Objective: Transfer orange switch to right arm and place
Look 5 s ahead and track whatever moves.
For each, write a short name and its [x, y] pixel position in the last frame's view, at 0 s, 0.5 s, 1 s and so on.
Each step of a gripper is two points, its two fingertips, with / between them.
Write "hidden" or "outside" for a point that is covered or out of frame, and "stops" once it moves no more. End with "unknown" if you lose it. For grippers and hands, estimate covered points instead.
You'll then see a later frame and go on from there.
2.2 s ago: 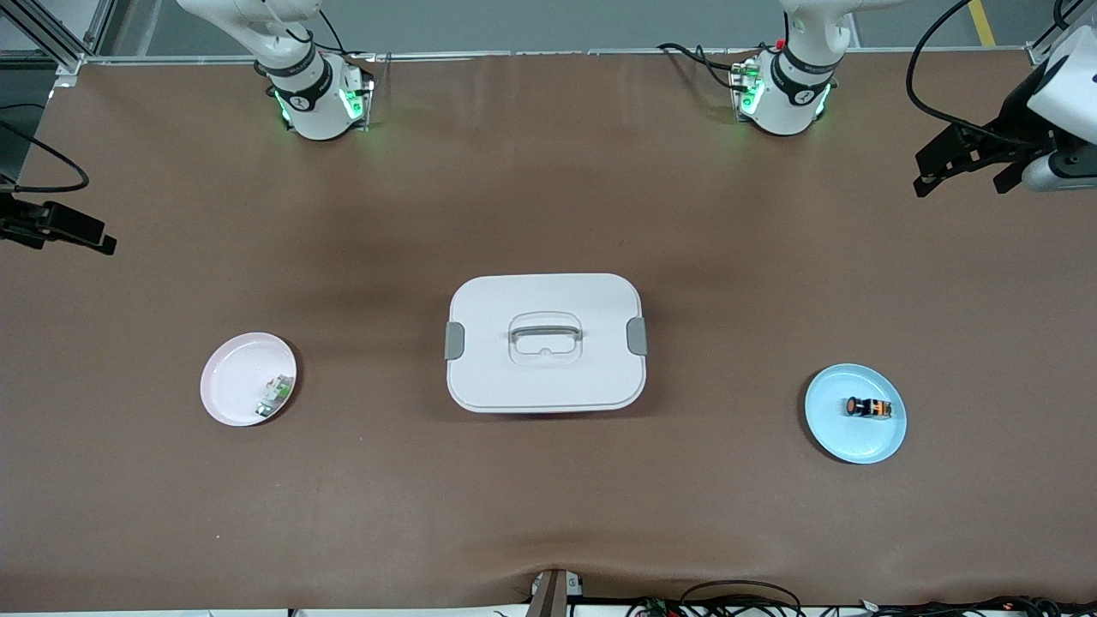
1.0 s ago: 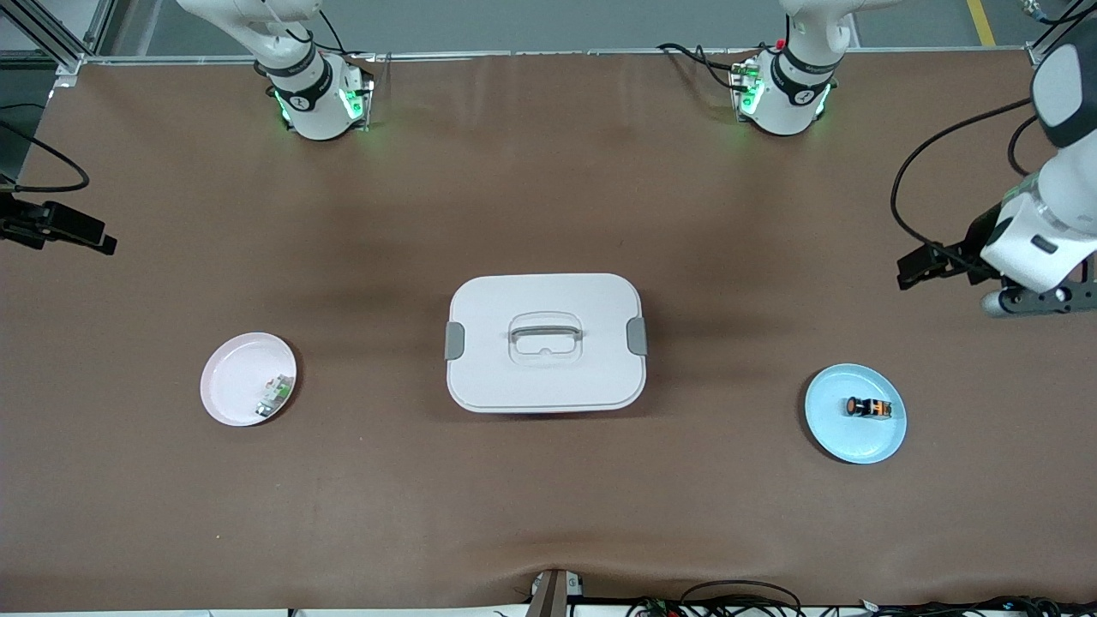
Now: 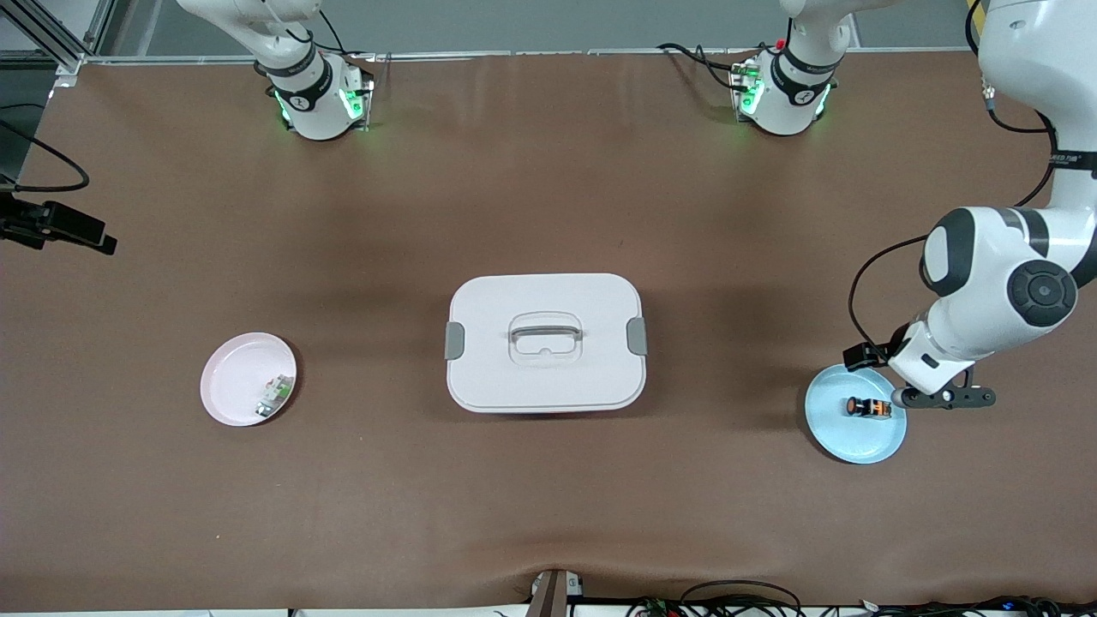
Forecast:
orange and black switch: [869, 408] [869, 408] [869, 408] [869, 408] [869, 408] [869, 408] [869, 408] [857, 401] [822, 384] [757, 358] [659, 323]
robot's left gripper: [851, 368]/[903, 367] [856, 389]/[904, 388] [855, 402]/[903, 404] [850, 407]/[896, 411] [846, 407]/[892, 412] [848, 406]/[888, 412] [852, 410]/[888, 415] [843, 406]/[879, 413] [804, 383]/[837, 380] [750, 360]/[780, 344] [641, 326]/[664, 295]
robot's right gripper: [46, 242]/[112, 247] [44, 242]/[110, 247] [44, 242]/[109, 247] [44, 242]/[109, 247] [44, 242]/[109, 247] [44, 242]/[109, 247] [44, 242]/[109, 247] [52, 246]/[117, 250] [110, 253]/[175, 251] [198, 259]/[255, 259] [277, 262]/[327, 264]

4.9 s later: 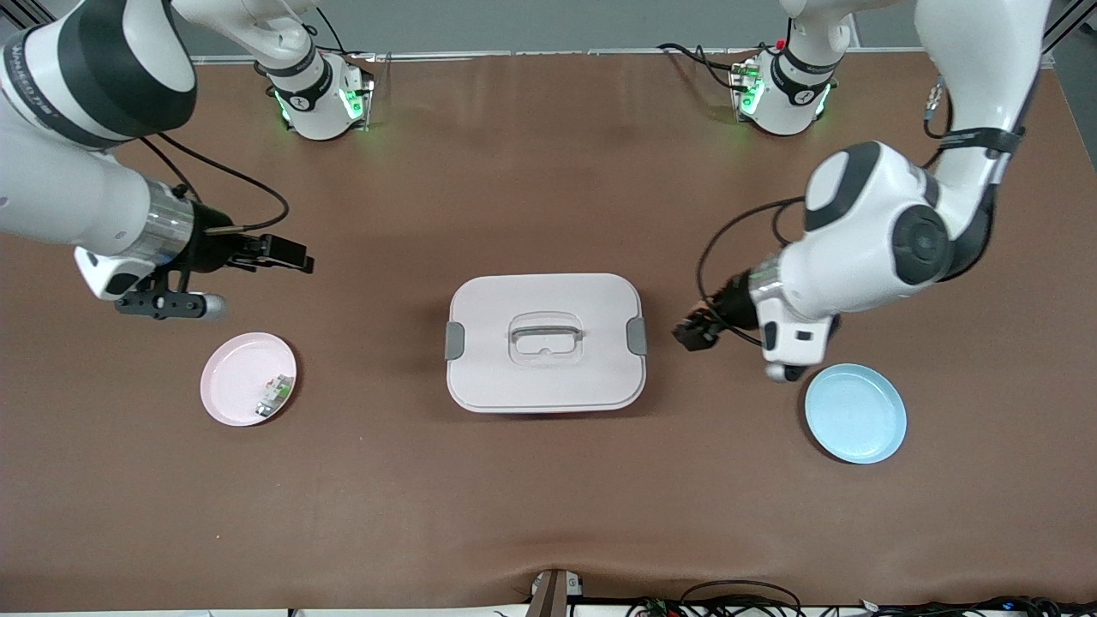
orange and black switch: [691, 331] [587, 306] [536, 291] [497, 277] [482, 271] [475, 266] stops
robot's left gripper: [677, 335]/[703, 307] [572, 323]/[589, 286] [522, 322]/[528, 281] [489, 312]/[492, 270] [474, 304]/[477, 262] [469, 298]/[471, 256] stops
robot's right gripper: [257, 265]/[309, 266] [315, 266]/[356, 270] [376, 254]/[412, 261] [423, 243]/[460, 245] [421, 263]/[459, 260] [427, 270]/[464, 267] [442, 265]/[478, 264] [452, 264]/[489, 264] [459, 264]/[490, 264] [471, 264]/[489, 264] [471, 264]/[489, 264]

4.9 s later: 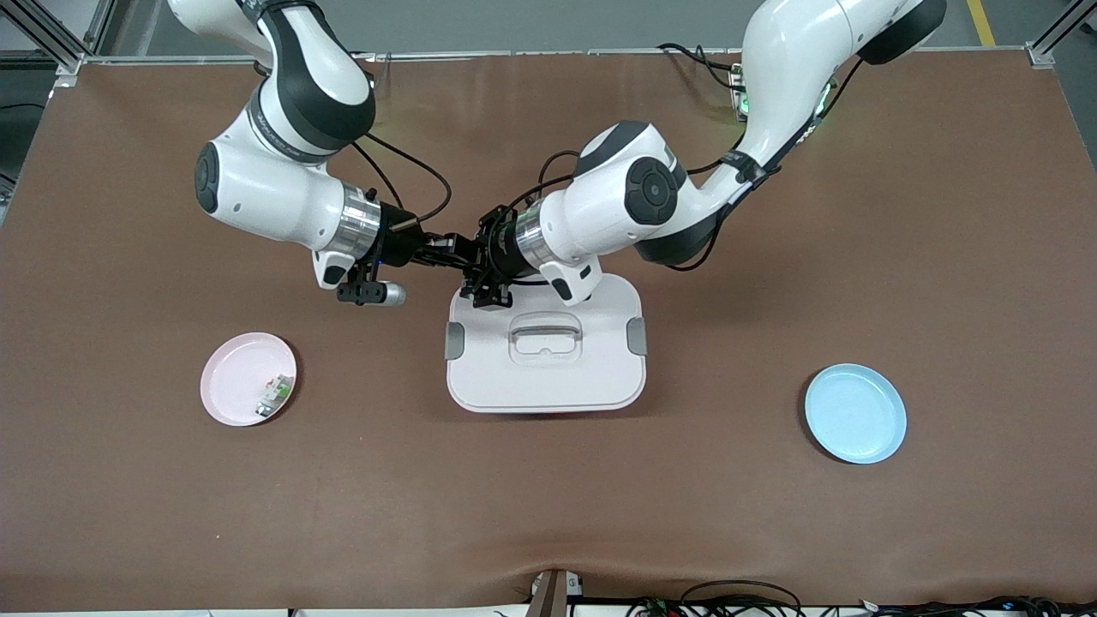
orange and black switch: [471, 262] [471, 264] [448, 275] [404, 284] [328, 304] [257, 327] [218, 355] [205, 376] [222, 378] [234, 377] [239, 375]
robot's left gripper: [463, 293]/[466, 251] [463, 295]/[467, 249] [468, 307]/[471, 251] [498, 325]/[505, 270] [565, 336]/[596, 293] [658, 362]/[706, 333] [746, 359]/[808, 345] [841, 315]/[912, 305] [883, 250]/[957, 238] [908, 232]/[980, 221] [926, 223]/[999, 215]
robot's right gripper: [471, 264]/[489, 264] [470, 265]/[488, 265] [460, 265]/[476, 265] [393, 274]/[410, 270] [311, 295]/[332, 285] [238, 322]/[258, 305] [190, 362]/[206, 342] [185, 383]/[197, 363] [205, 385]/[214, 365] [215, 386]/[222, 366] [226, 382]/[232, 363]

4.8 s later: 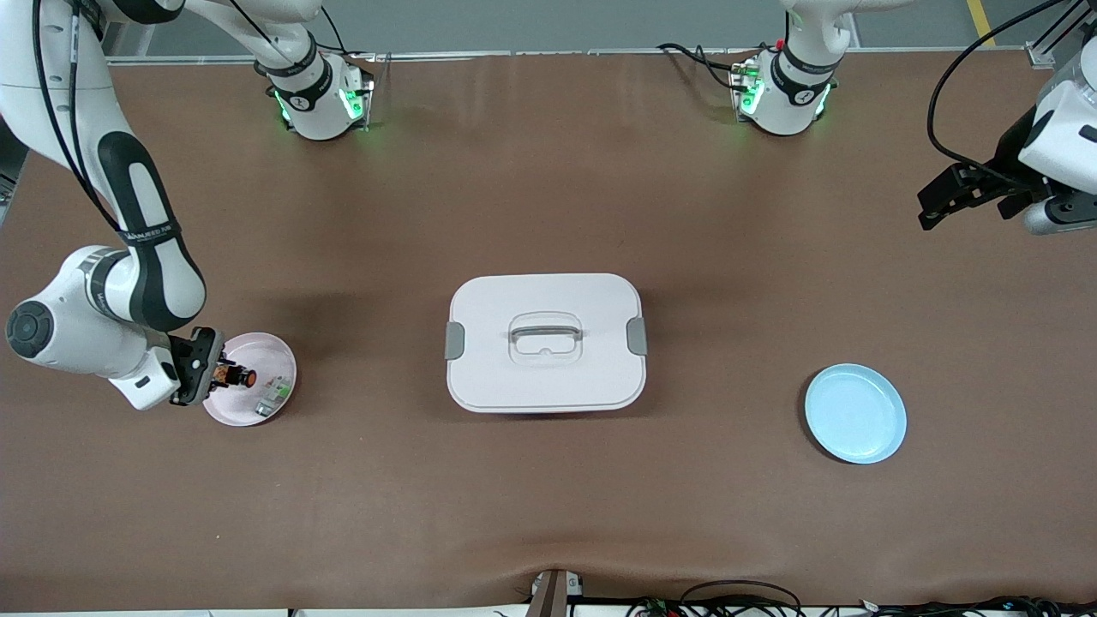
robot's left gripper: [924, 225]/[997, 215] [917, 209]/[992, 203] [917, 198]/[992, 195] [930, 195]/[1007, 196] [932, 188]/[1009, 189] [924, 187]/[1001, 189] stops
robot's right gripper: [221, 384]/[227, 364] [227, 381]/[233, 362] [231, 380]/[237, 362] [226, 391]/[237, 357] [215, 396]/[232, 352] [205, 381]/[230, 340] [186, 361]/[226, 336] [167, 340]/[214, 342] [107, 335]/[161, 346] [91, 323]/[148, 333] [87, 268]/[146, 277]

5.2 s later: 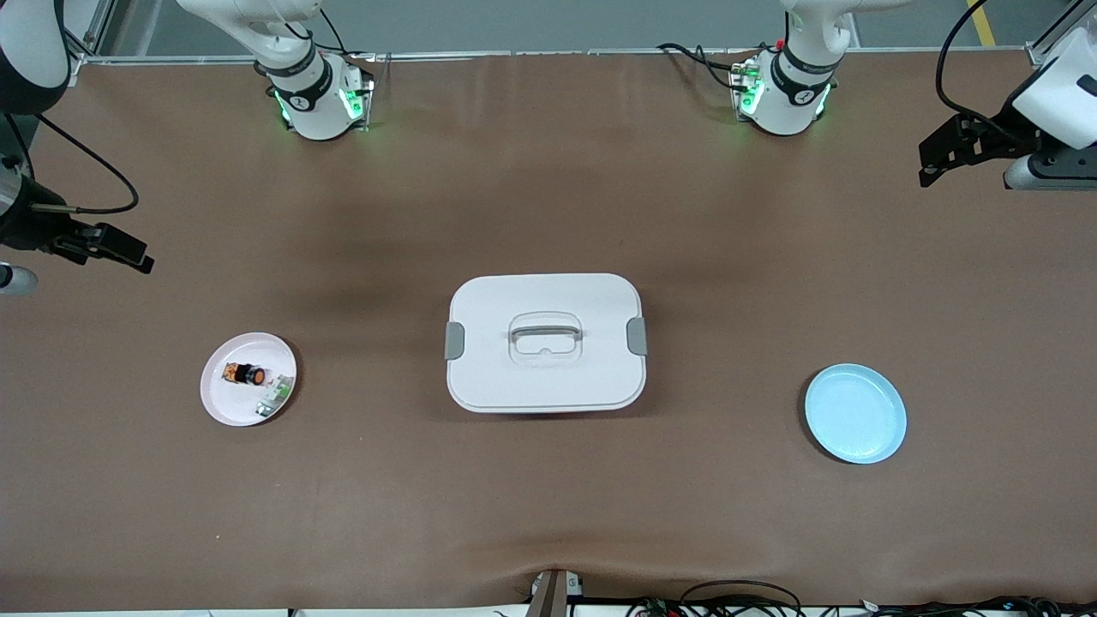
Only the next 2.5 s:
robot's right gripper: [88, 259]/[148, 267] [48, 263]/[112, 269] [34, 251]/[102, 254] [21, 239]/[92, 241] stops

